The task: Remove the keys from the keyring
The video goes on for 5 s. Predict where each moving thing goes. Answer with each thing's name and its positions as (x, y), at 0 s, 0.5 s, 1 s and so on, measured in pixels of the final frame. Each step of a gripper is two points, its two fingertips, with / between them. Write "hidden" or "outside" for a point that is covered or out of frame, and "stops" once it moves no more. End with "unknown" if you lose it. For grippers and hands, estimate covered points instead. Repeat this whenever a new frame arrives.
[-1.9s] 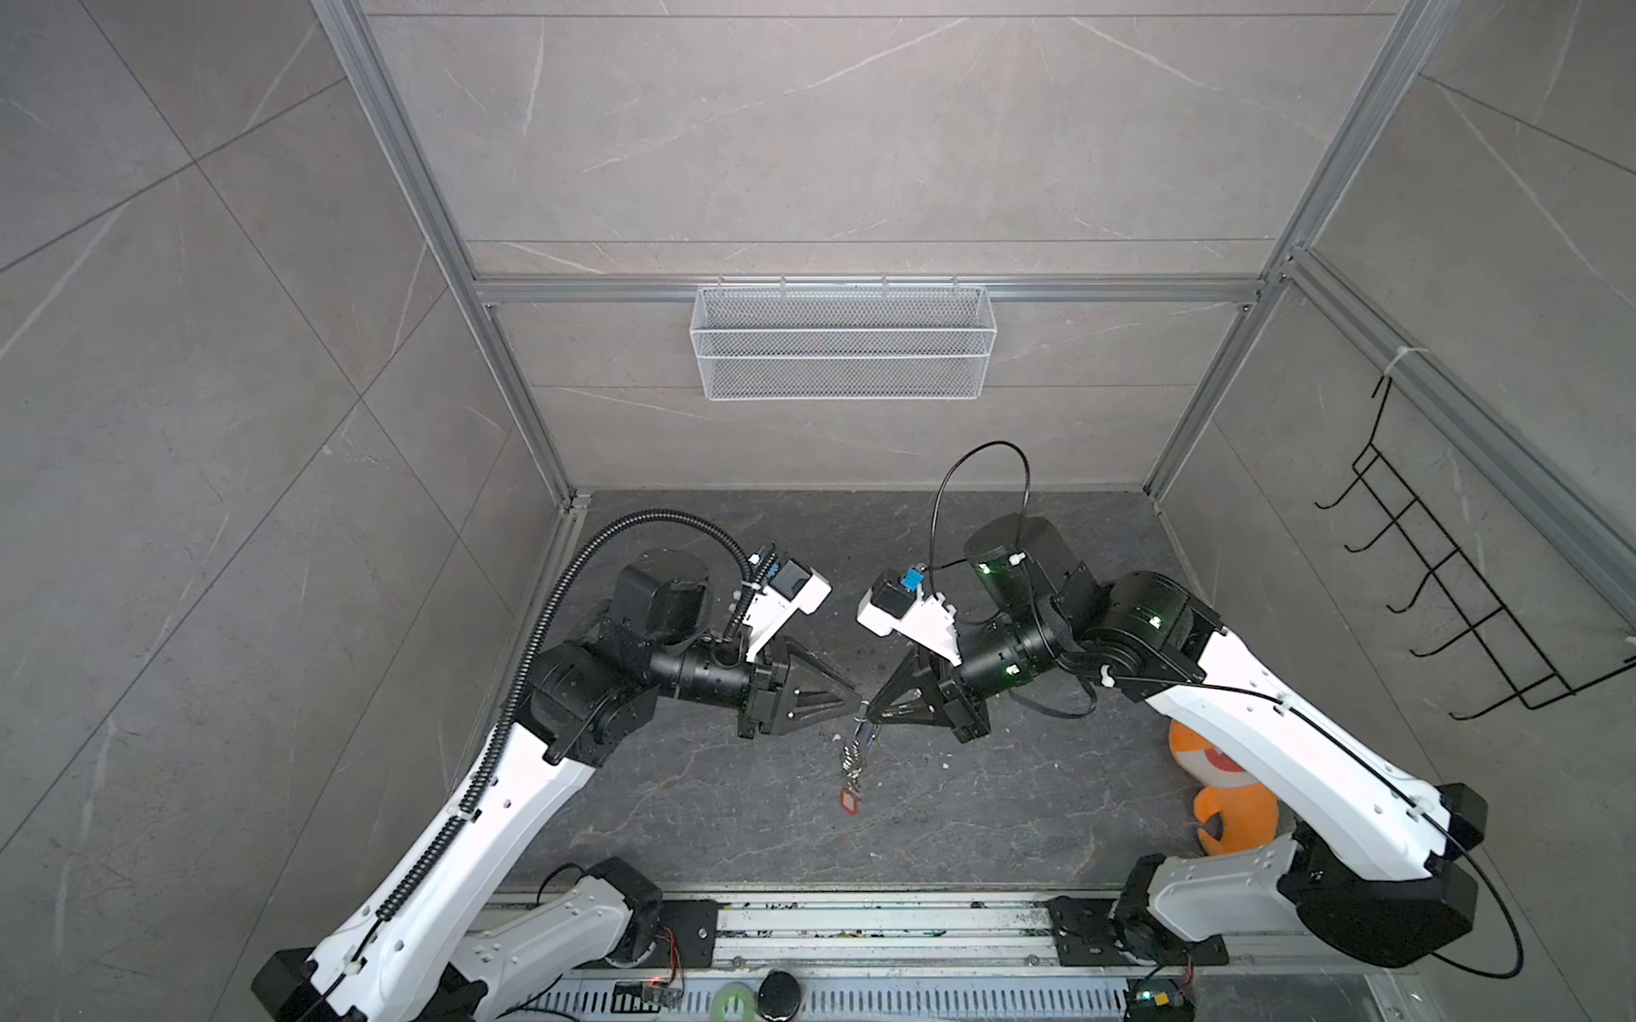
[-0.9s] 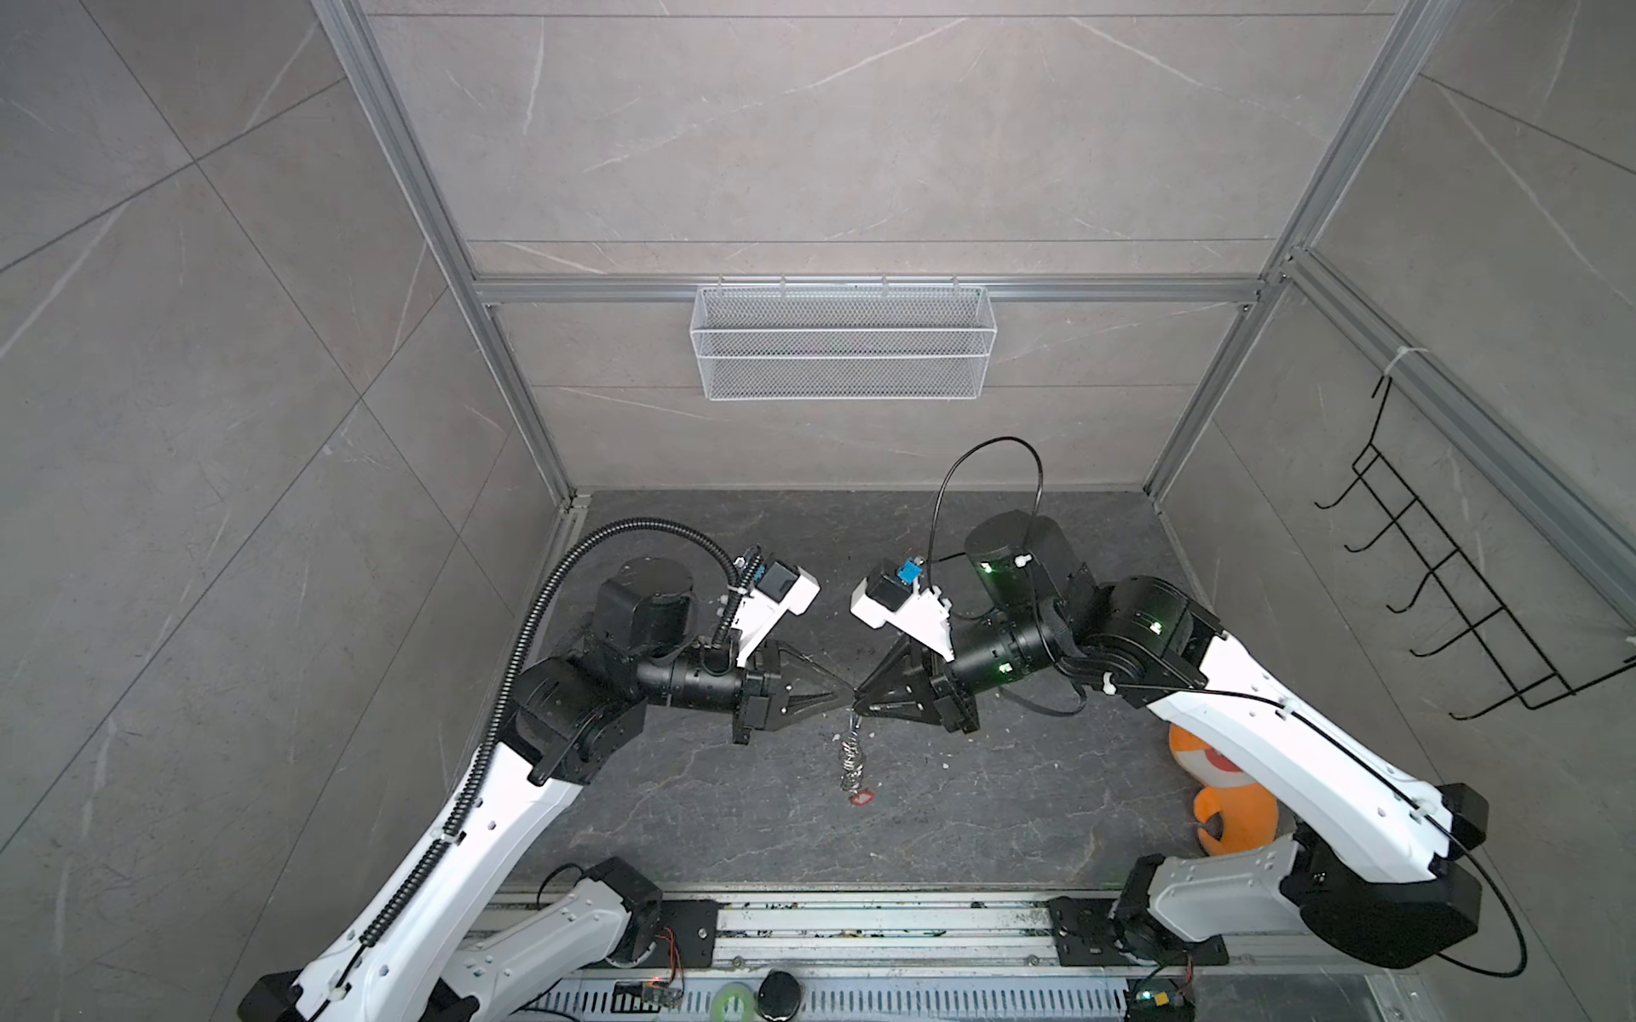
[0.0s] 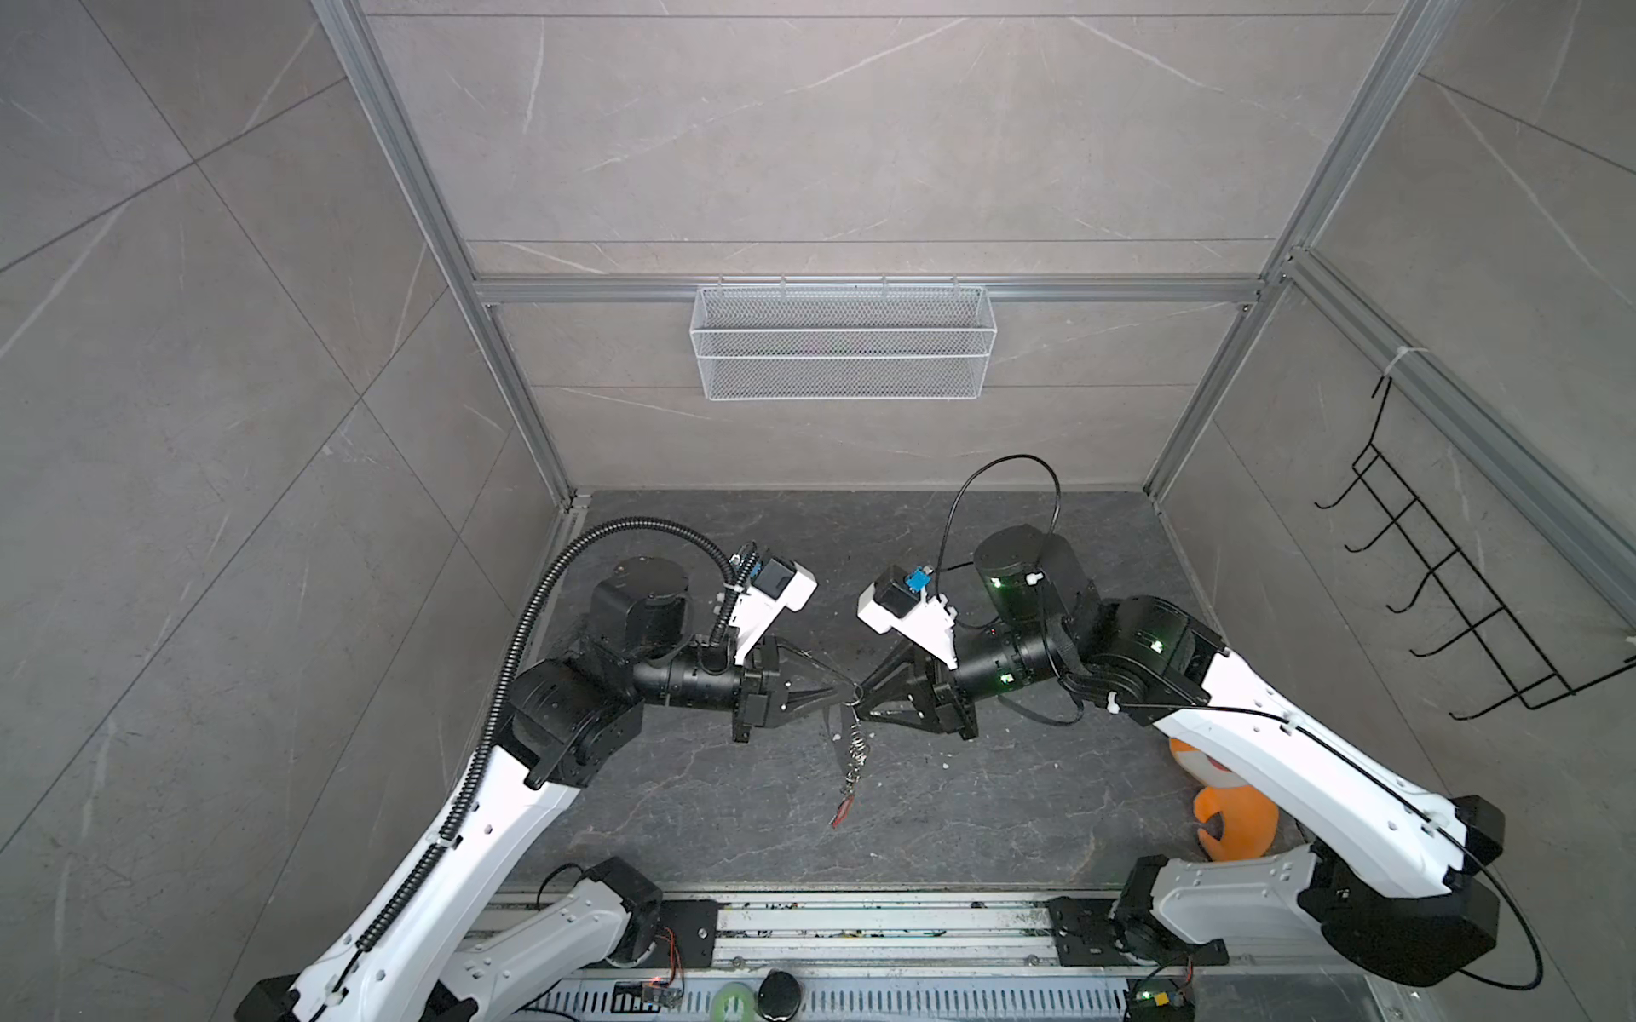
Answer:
flat metal keyring holder with small rings: (846, 746) (835, 743) (829, 737) (825, 732) (810, 705) (809, 680) (812, 668) (804, 655) (806, 652) (808, 656) (841, 626)
key with red head: (841, 810) (849, 813) (851, 811) (833, 800) (815, 759) (833, 736) (845, 724) (834, 721) (839, 713) (849, 710) (880, 702)
robot's left gripper: (854, 690)/(854, 690) (853, 685)/(853, 685) (851, 680)/(851, 680) (833, 680)/(833, 680) (806, 657)/(806, 657) (812, 626)/(812, 626) (805, 610)/(805, 610) (805, 602)/(805, 602) (811, 600)/(811, 600) (804, 600)/(819, 609) (795, 638)/(818, 656)
robot's right gripper: (857, 713)/(858, 697) (854, 706)/(854, 706) (831, 712)/(831, 712) (850, 688)/(851, 686) (887, 660)/(905, 639) (866, 699)/(877, 672) (850, 705)/(864, 676) (831, 710)/(852, 672) (816, 699)/(833, 666) (819, 681)/(819, 681) (861, 652)/(861, 652)

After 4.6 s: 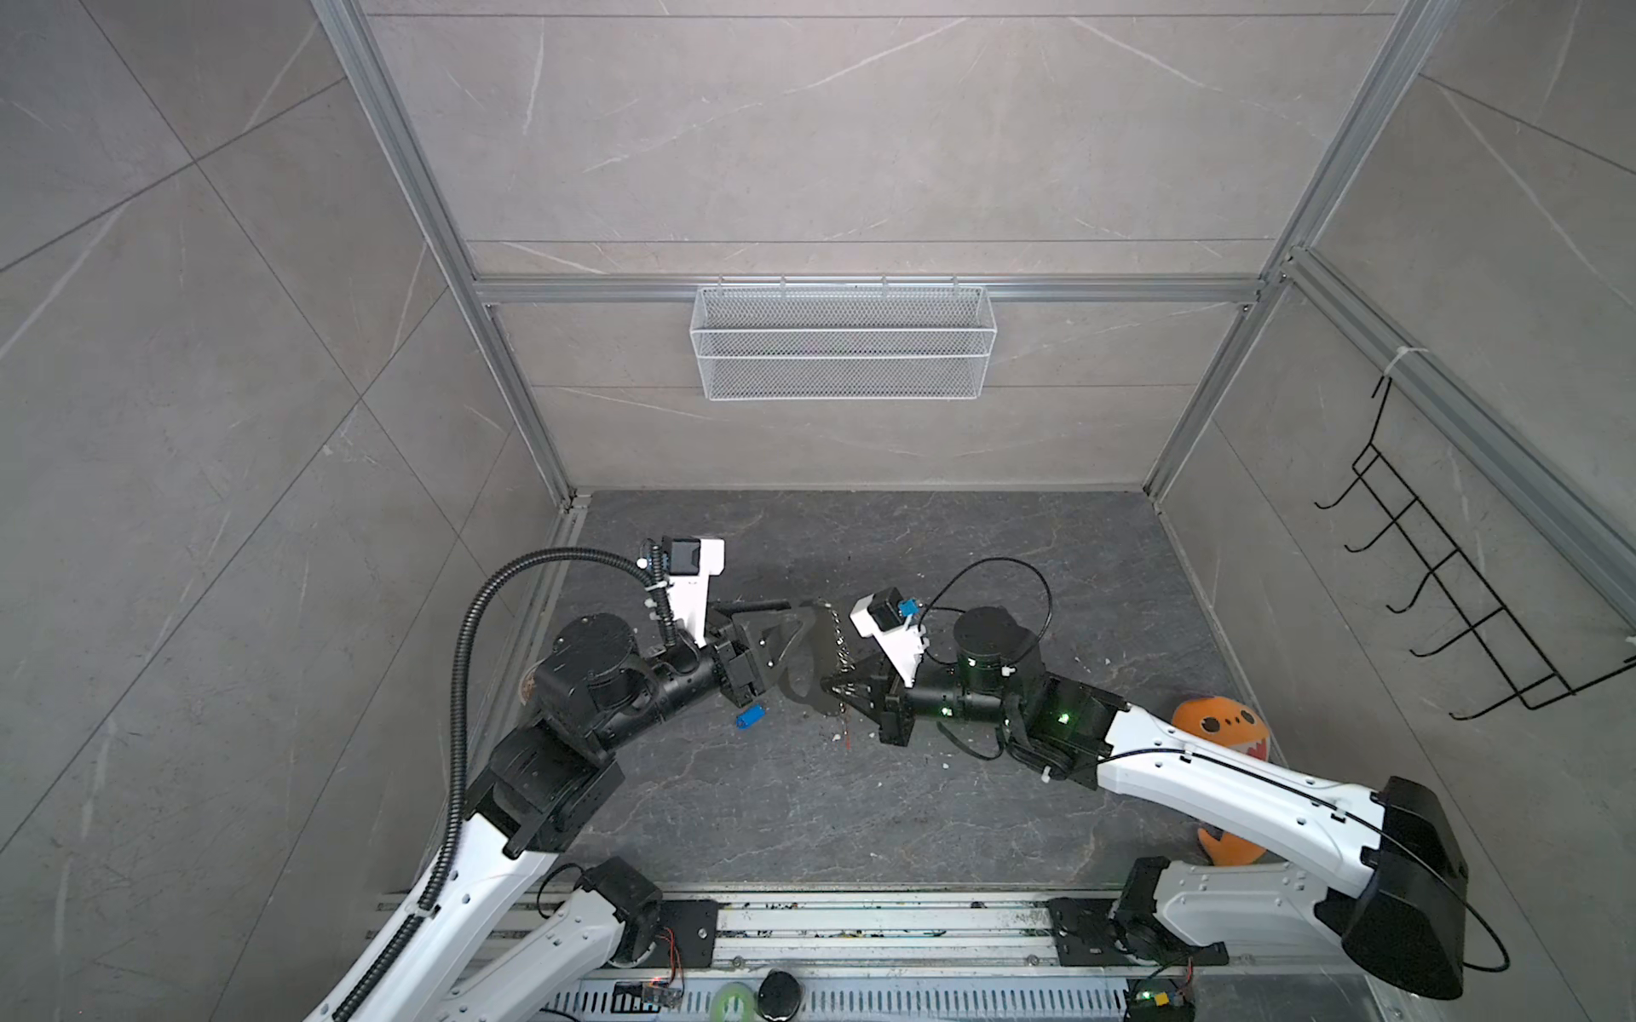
flat metal keyring holder with small rings: (808, 657) (849, 618) (833, 631) (828, 606) (826, 597) (826, 595) (826, 595) (824, 594) (823, 593) (823, 593) (814, 611)
key with red head: (851, 710) (887, 700) (872, 708) (847, 692) (856, 681) (861, 676) (860, 672) (867, 669) (867, 671) (851, 672) (868, 677)
robot's left gripper: (792, 601)/(812, 612) (801, 644)/(824, 663) (829, 648)/(834, 653) (831, 624)/(831, 624) (827, 612)/(827, 612) (827, 612)/(827, 612) (827, 613)/(828, 613) (827, 613)/(827, 613) (826, 613)/(826, 613) (826, 613)/(826, 613) (812, 615)/(820, 616)
robot's right gripper: (823, 683)/(823, 683) (860, 653)/(860, 653) (849, 667)/(849, 667) (883, 649)/(895, 630) (883, 663)/(892, 650) (860, 681)/(870, 667) (860, 671)/(871, 656) (859, 661)/(870, 647) (861, 661)/(872, 647) (861, 655)/(863, 653) (866, 660)/(866, 660)

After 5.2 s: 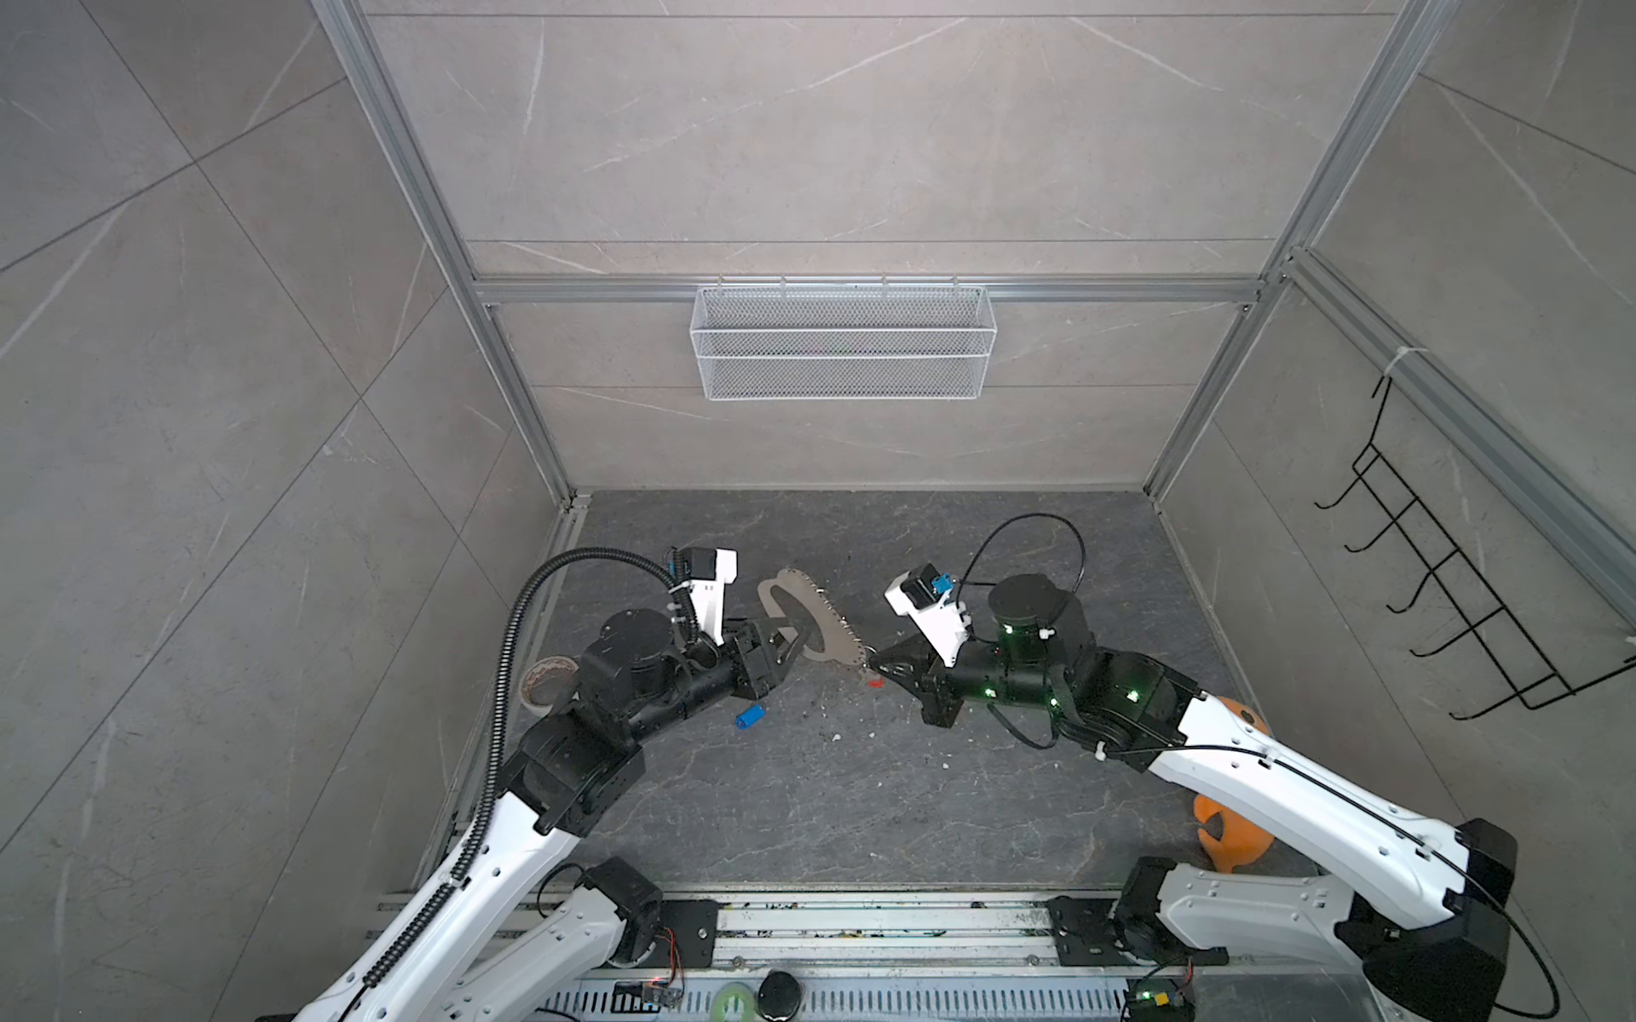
flat metal keyring holder with small rings: (810, 618) (913, 708) (859, 702) (838, 721) (844, 718) (847, 699) stops
key with red head: (874, 680) (877, 682) (868, 702) (862, 700) (856, 695) (847, 676) (850, 671) (843, 676) (839, 683) stops
robot's left gripper: (797, 620)/(814, 621) (768, 630)/(792, 634) (841, 653)/(852, 670) (858, 667)/(864, 679) (863, 675)/(864, 675) (841, 650)/(841, 650) stops
robot's right gripper: (871, 662)/(871, 662) (878, 665)/(878, 665) (873, 681)/(873, 681) (867, 689)/(867, 689) (865, 685)/(865, 685) (885, 657)/(892, 632) (874, 648)/(879, 622) (861, 667)/(861, 642) (845, 669)/(845, 647) stops

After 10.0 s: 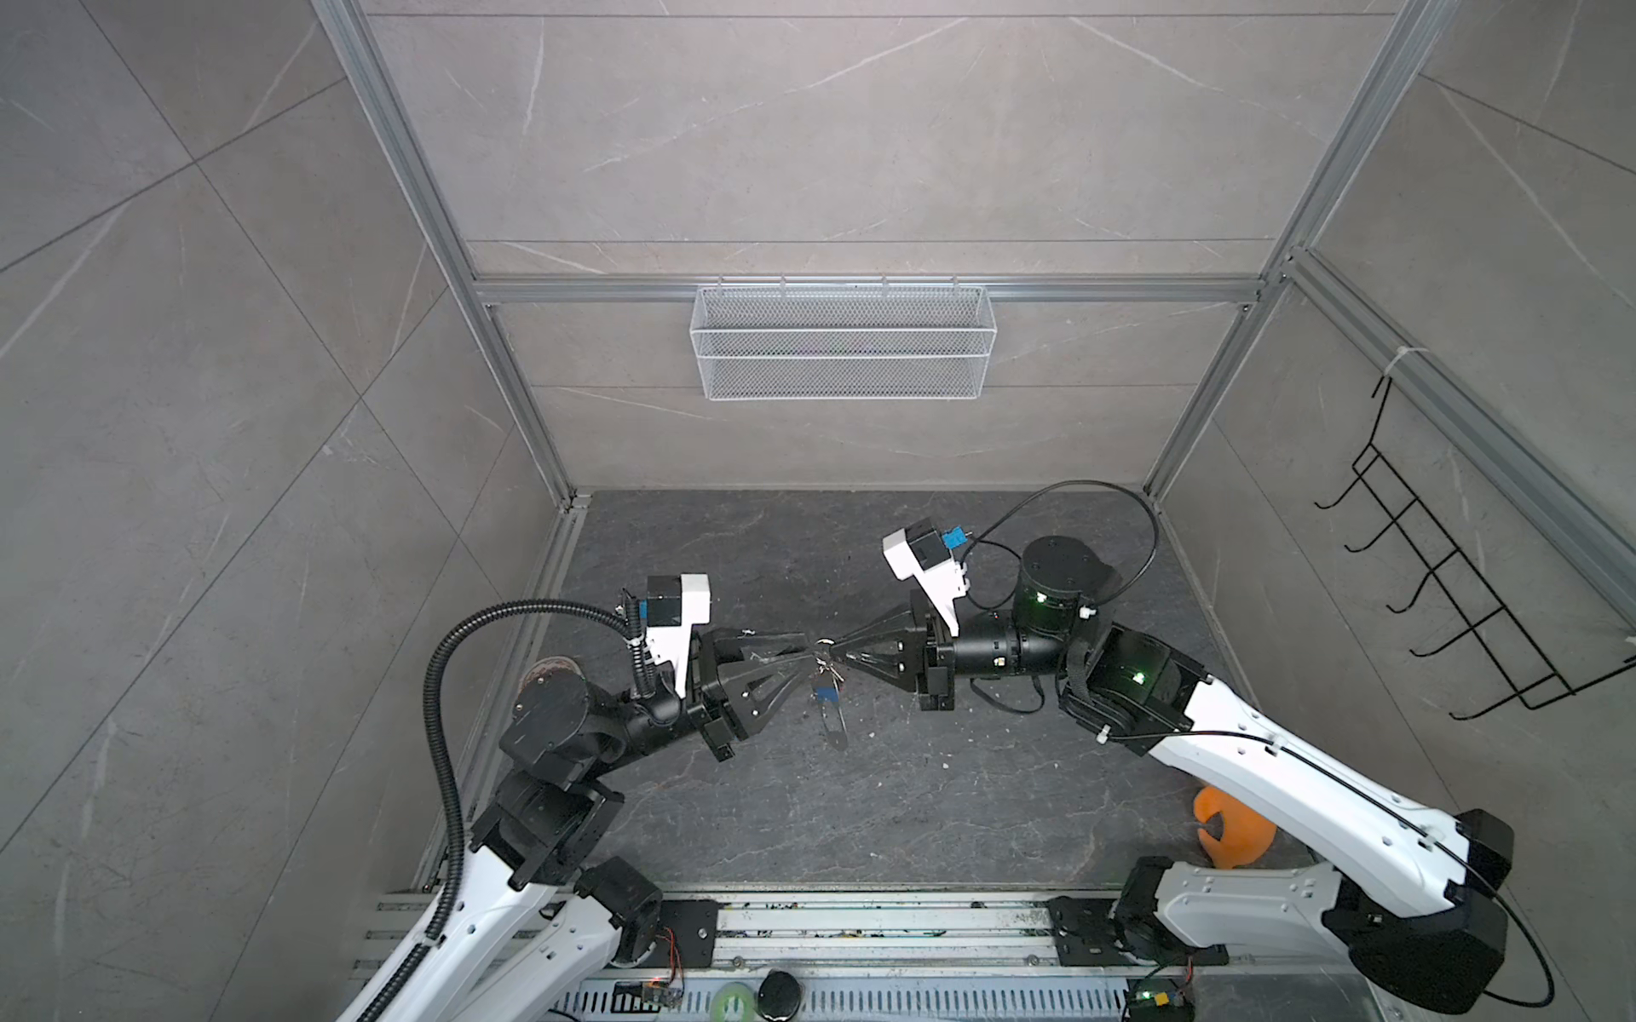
flat metal keyring holder with small rings: (831, 698) (828, 718) (846, 736) (828, 713) (833, 672) (828, 669) (828, 680) (846, 700) (846, 723) stops
key with red head: (838, 680) (849, 705) (862, 715) (836, 698) (826, 654) (836, 652) (838, 654) (856, 687) stops
robot's left gripper: (810, 639)/(816, 658) (836, 655)/(841, 672) (845, 678)/(845, 678) (827, 674)/(827, 674) (815, 629)/(815, 629) (821, 621)/(821, 621) (821, 621)/(821, 621) (811, 633)/(818, 655) (849, 662)/(853, 673) (851, 680)/(853, 688) (845, 677)/(845, 677)
robot's right gripper: (831, 651)/(831, 651) (841, 669)/(841, 669) (848, 677)/(848, 677) (851, 680)/(854, 651) (846, 653)/(850, 626) (833, 632)/(836, 613) (831, 627)/(831, 627) (855, 656)/(855, 656) (865, 684)/(865, 684) (866, 684)/(866, 684) (859, 687)/(866, 662)

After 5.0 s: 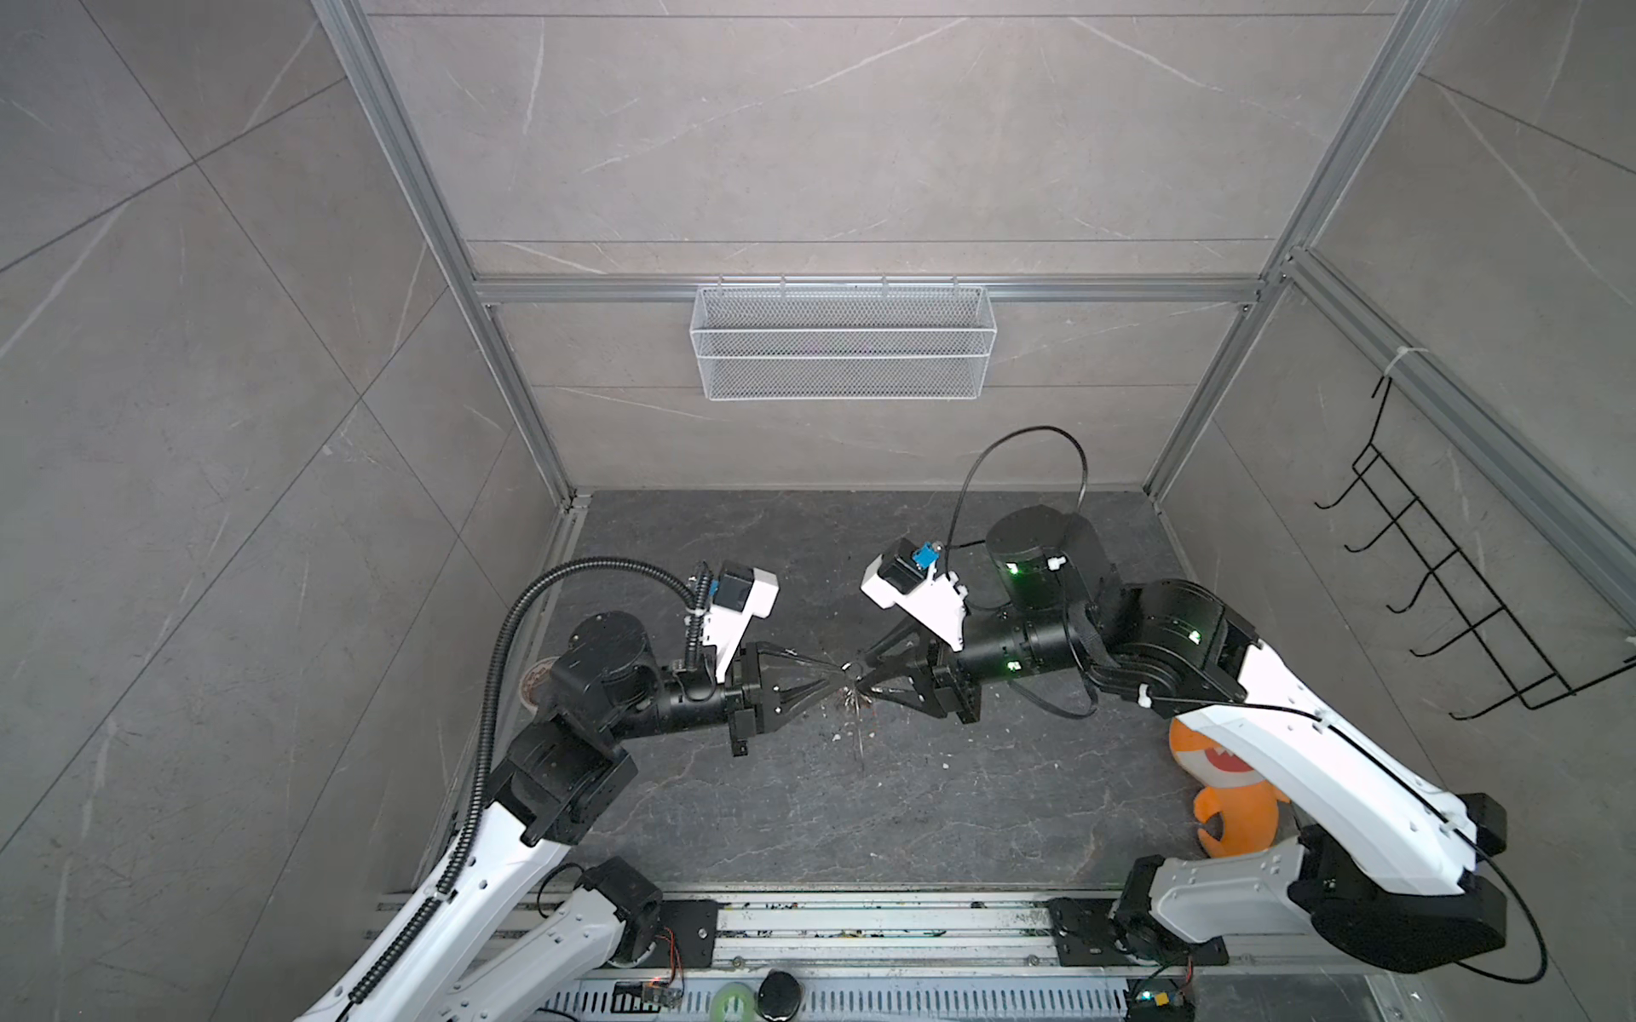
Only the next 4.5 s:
flat metal keyring holder with small rings: (854, 721) (843, 708) (833, 695) (833, 696) (836, 700) (837, 703) (838, 706) (828, 709) (841, 706) (851, 718)
key with red head: (854, 700) (846, 685) (837, 670) (843, 669) (851, 672) (844, 677) (836, 683) (835, 687) (844, 688) (854, 700)
robot's left gripper: (845, 677)/(845, 677) (822, 649)/(822, 649) (819, 647)/(819, 647) (820, 643)/(820, 643) (820, 658)/(820, 658) (818, 668)/(818, 668) (819, 672)/(819, 672) (819, 671)/(819, 671) (802, 661)/(808, 689) (841, 660)/(845, 675)
robot's right gripper: (859, 687)/(866, 662) (866, 673)/(879, 641) (854, 653)/(865, 622) (816, 686)/(820, 655) (847, 692)/(851, 654) (833, 668)/(837, 642) (833, 662)/(834, 649) (830, 661)/(830, 661) (842, 662)/(842, 662) (852, 674)/(852, 674)

